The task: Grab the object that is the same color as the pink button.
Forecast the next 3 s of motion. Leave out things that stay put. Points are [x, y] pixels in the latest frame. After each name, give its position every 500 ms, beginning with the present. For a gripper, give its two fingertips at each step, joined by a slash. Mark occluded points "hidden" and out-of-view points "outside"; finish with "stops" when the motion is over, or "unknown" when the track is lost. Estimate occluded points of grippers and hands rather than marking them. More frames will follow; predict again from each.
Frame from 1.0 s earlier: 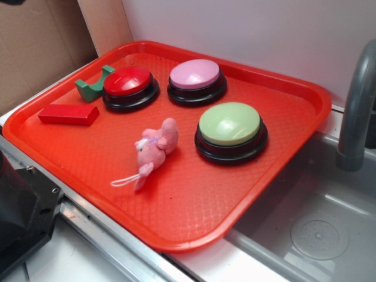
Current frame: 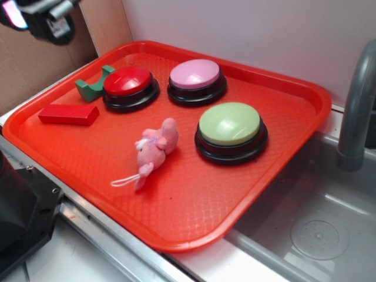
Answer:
pink plush bunny: [155, 149] [155, 149] [155, 149] [158, 153] [156, 153] [147, 137] [114, 83]
robot's right gripper: [33, 29]/[65, 38] [91, 81]/[129, 92] [128, 127]/[168, 139] [145, 148]/[184, 161] [147, 153]/[181, 164] [141, 144]/[168, 153] [109, 89]/[134, 95]

